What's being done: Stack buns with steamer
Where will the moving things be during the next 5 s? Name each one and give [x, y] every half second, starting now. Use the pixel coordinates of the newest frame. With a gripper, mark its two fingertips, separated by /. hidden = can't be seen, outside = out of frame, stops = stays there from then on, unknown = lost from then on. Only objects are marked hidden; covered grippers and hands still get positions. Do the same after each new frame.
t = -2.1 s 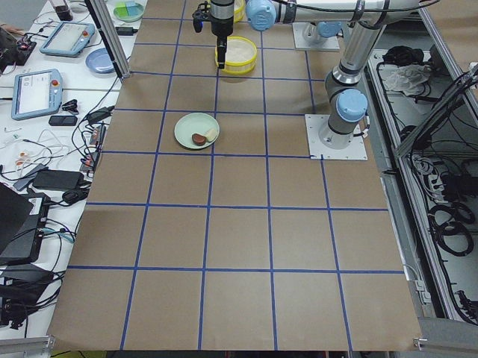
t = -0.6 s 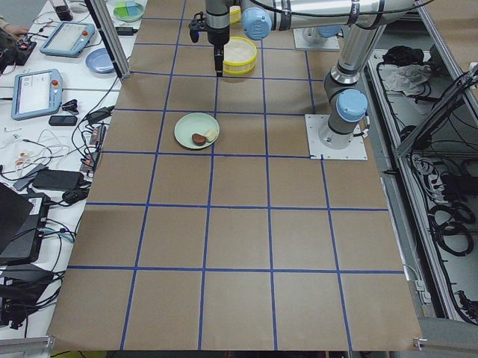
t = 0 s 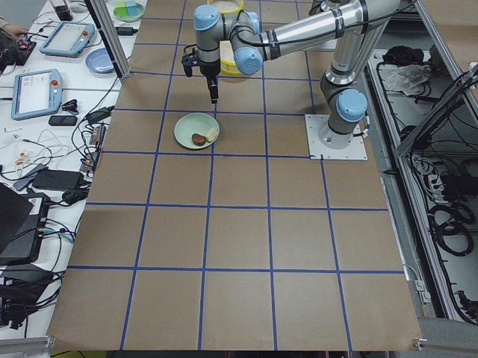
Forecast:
white bun: [211, 134] [211, 134] [211, 134] [212, 135] [208, 126] [203, 111] [209, 80] [221, 53] [232, 54] [236, 55] [236, 56]
robot's left gripper: [215, 102]/[212, 87] [215, 121]/[208, 107] [216, 132]/[209, 120] [214, 137]/[208, 128] [214, 135]/[213, 133] [204, 117]/[203, 116] [209, 73]/[208, 73] [225, 50]/[225, 49] [235, 52]/[234, 51] [241, 56]/[238, 50] [233, 57]/[227, 43]
robot's right gripper: outside outside outside outside outside outside [225, 1]/outside [226, 2]/outside [225, 0]/outside outside outside

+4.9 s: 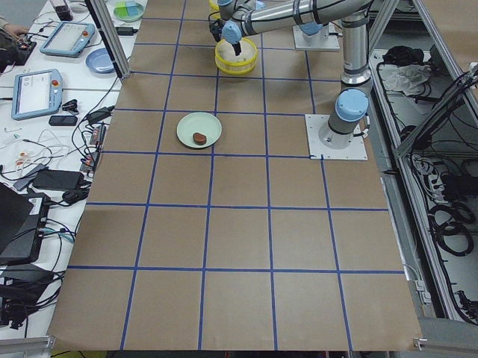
brown bun: [199, 139] [199, 139] [199, 139] [199, 139] [199, 139] [199, 137] [199, 135] [205, 112] [216, 74] [227, 39] [229, 43]
yellow steamer basket: [226, 6] [230, 19] [234, 32] [235, 39] [236, 43] stops
robot's left gripper: [237, 56]/[231, 43] [216, 71]/[213, 57] [204, 97]/[206, 83] [197, 120]/[204, 106] [193, 136]/[203, 122] [195, 142]/[204, 128] [197, 140]/[202, 133] [191, 119]/[192, 116] [200, 67]/[200, 65] [224, 41]/[223, 39] [233, 48]/[231, 40]
robot's right gripper: outside [235, 12]/[235, 11] [234, 26]/[234, 25] [234, 31]/[234, 30] [235, 33]/[235, 32] [234, 34]/[234, 33] [221, 13]/[221, 4] outside outside stops

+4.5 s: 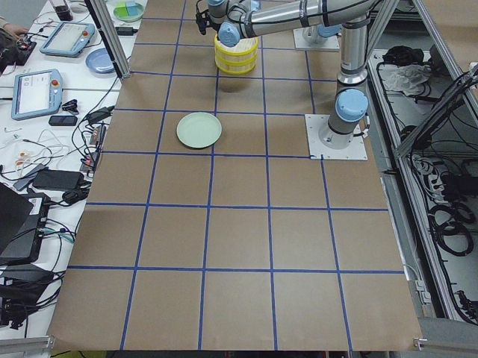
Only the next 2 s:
brown bun: [227, 39] [229, 42] [231, 46] stops
robot's left gripper: [223, 41]/[222, 39] [233, 47]/[231, 40] [226, 54]/[223, 38] [209, 64]/[208, 48] [209, 68]/[211, 53]

